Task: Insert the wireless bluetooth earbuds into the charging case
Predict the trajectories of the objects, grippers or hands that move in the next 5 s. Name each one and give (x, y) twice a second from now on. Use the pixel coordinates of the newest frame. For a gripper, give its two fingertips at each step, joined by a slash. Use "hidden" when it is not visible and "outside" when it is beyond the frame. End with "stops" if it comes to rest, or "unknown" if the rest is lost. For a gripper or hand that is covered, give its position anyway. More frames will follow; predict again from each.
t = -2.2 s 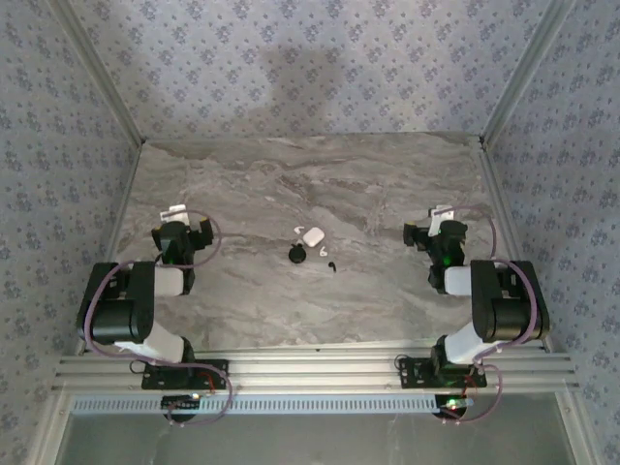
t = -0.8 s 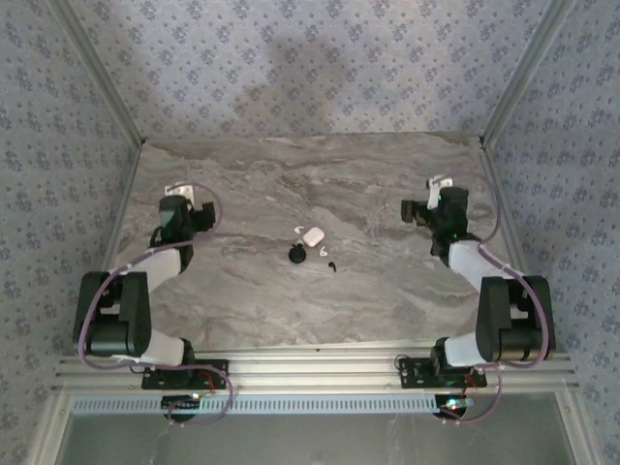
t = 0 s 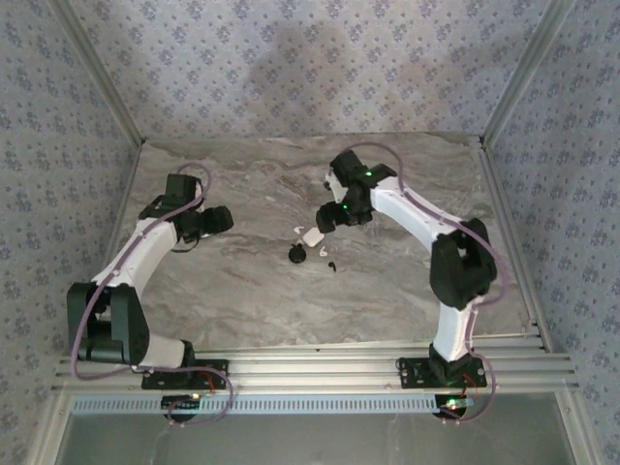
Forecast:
white charging case: (313, 236) (313, 236) (313, 236) hidden hidden (345, 223) (361, 218) (364, 212) (354, 206) (346, 202) (341, 202)
robot's left gripper: (203, 231)/(226, 222) (208, 236)/(229, 226) (208, 236)/(229, 226) (210, 234)/(229, 225) (234, 211)/(246, 206) (279, 197)/(291, 193) (298, 184)/(308, 181) (327, 184)/(335, 181) (338, 198)/(348, 195) (341, 201)/(348, 199) (338, 200)/(342, 200)
robot's right gripper: (325, 228)/(350, 221) (308, 239)/(328, 229) (307, 244)/(325, 233) (309, 242)/(324, 233) (324, 234)/(338, 228) (340, 227)/(356, 220) (357, 221)/(372, 214) (359, 221)/(375, 212) (349, 210)/(364, 200) (340, 205)/(354, 193) (335, 210)/(355, 192)

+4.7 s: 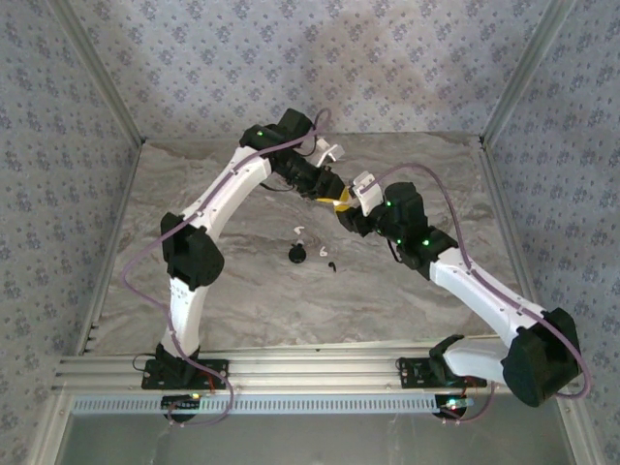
white charging case: (344, 201) (338, 202) (335, 209) (337, 203) (344, 188) (350, 173) (351, 172) (351, 186) (350, 211) (340, 231) (333, 235)
robot's left gripper: (340, 201)/(345, 201) (334, 202)/(337, 203) (328, 213)/(330, 215) (332, 207)/(334, 210) (338, 185)/(340, 187) (346, 171)/(347, 173) (347, 173)/(347, 175) (344, 183)/(346, 190) (335, 194)/(336, 207) (324, 220)/(323, 238) (325, 227)/(323, 244)
robot's right gripper: (339, 207)/(353, 195) (345, 212)/(364, 192) (347, 219)/(353, 206) (357, 209)/(363, 199) (364, 179)/(369, 172) (350, 172)/(351, 166) (350, 172)/(350, 169) (351, 187)/(352, 183) (352, 212)/(353, 207) (340, 236)/(341, 229) (333, 239)/(334, 232)

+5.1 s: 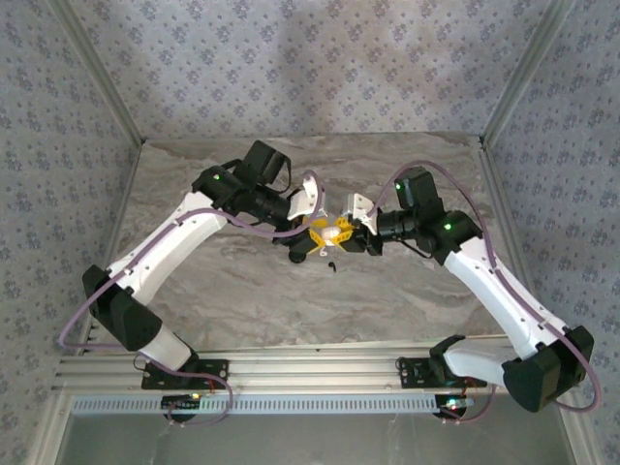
white charging case: (332, 235) (330, 235) (332, 232) (335, 227) (337, 226) (335, 229) (328, 236) (327, 237) (327, 236) (330, 232) (321, 223)
robot's left gripper: (325, 228)/(324, 245) (325, 233)/(324, 240) (326, 231)/(326, 237) (329, 223)/(329, 228) (331, 223)/(330, 227) (325, 221)/(324, 239) (322, 230)/(320, 246) (322, 233)/(321, 245) (322, 235)/(321, 242) stops
robot's right gripper: (332, 239)/(333, 232) (330, 239)/(331, 232) (334, 242)/(336, 225) (343, 238)/(344, 221) (341, 231)/(341, 225) (340, 235)/(340, 229) (332, 241)/(333, 234) (331, 242)/(331, 236) (332, 244)/(333, 229) (340, 235)/(344, 219) (346, 223)/(353, 207)

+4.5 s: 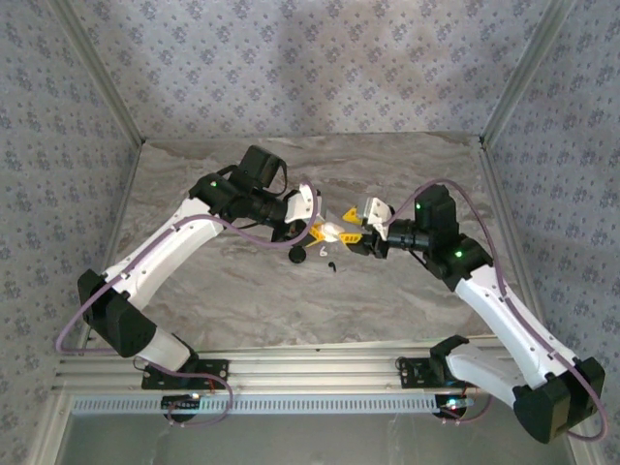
white charging case: (330, 232) (321, 223) (312, 213) (300, 206) (279, 206) (261, 202) (255, 203) (255, 207) stops
robot's left gripper: (323, 232)/(322, 239) (323, 233)/(323, 239) (309, 220)/(310, 224) (295, 211)/(297, 215) (276, 214)/(279, 217) (257, 208)/(261, 211) (253, 211)/(257, 214) (252, 215)/(257, 217) stops
robot's right gripper: (340, 235)/(344, 219) (346, 222)/(354, 207) (354, 216)/(365, 207) (354, 228)/(367, 228) (331, 237)/(344, 236) (304, 229)/(316, 225) (298, 228)/(305, 217) (317, 249)/(319, 235) (315, 252)/(315, 238) (319, 255)/(319, 244) (325, 256)/(326, 247)

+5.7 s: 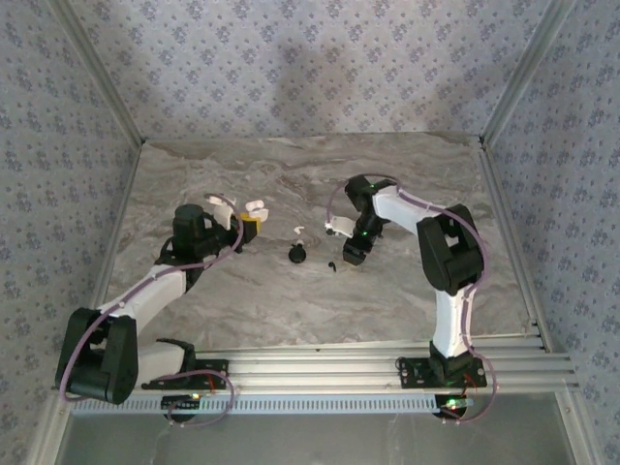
white charging case: (257, 211) (259, 208) (259, 207) (259, 207) (260, 208) (261, 208) (261, 208) (261, 208) (264, 209) (272, 213) (276, 213)
white earbud: hidden (354, 262) (352, 263) (350, 264) (350, 264) (349, 265) (349, 267) (352, 271) (355, 276) stops
robot's left gripper: (254, 218)/(259, 220) (256, 214)/(260, 217) (257, 214)/(261, 216) (257, 214)/(261, 217) (258, 215)/(261, 217) (258, 215)/(262, 217) (258, 215)/(262, 217) (258, 215)/(262, 217) (260, 216)/(264, 218) (269, 220)/(273, 223) (273, 220)/(276, 222)
robot's right gripper: (350, 262)/(354, 252) (360, 256)/(361, 242) (360, 264)/(354, 249) (358, 268)/(352, 255) (364, 277)/(360, 265) (353, 266)/(347, 252) (351, 274)/(345, 261) (358, 279)/(356, 266) (355, 270)/(361, 257) (354, 260)/(368, 255) (350, 267)/(365, 264)

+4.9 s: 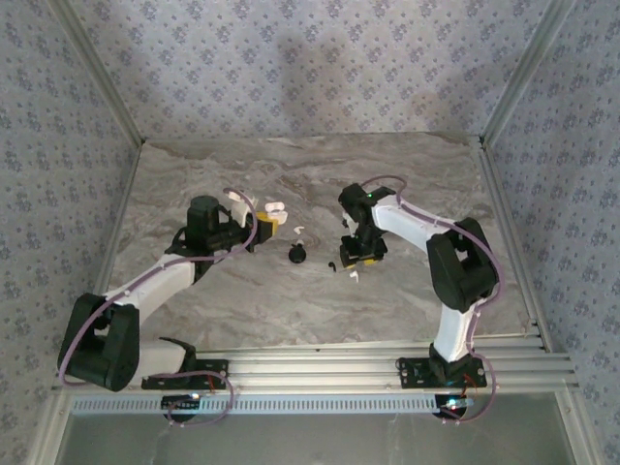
white charging case: (276, 213) (276, 214) (276, 214) (281, 216) (303, 221) (324, 217) (330, 214) (337, 210) (340, 206) stops
white earbud: (355, 276) (355, 276) (357, 276) (358, 276) hidden hidden hidden (347, 203) stops
robot's left gripper: (273, 219)/(276, 222) (274, 221)/(277, 223) (274, 221)/(277, 223) (275, 222)/(278, 224) (300, 226)/(303, 229) (322, 223)/(324, 227) (332, 216)/(334, 221) (334, 215)/(336, 221) (336, 211)/(338, 216) stops
robot's right gripper: (350, 266)/(366, 263) (348, 273)/(361, 271) (351, 276)/(361, 274) (353, 275)/(361, 274) (358, 249)/(366, 248) (358, 210)/(366, 207) (353, 203)/(360, 200) (348, 196)/(355, 192) stops

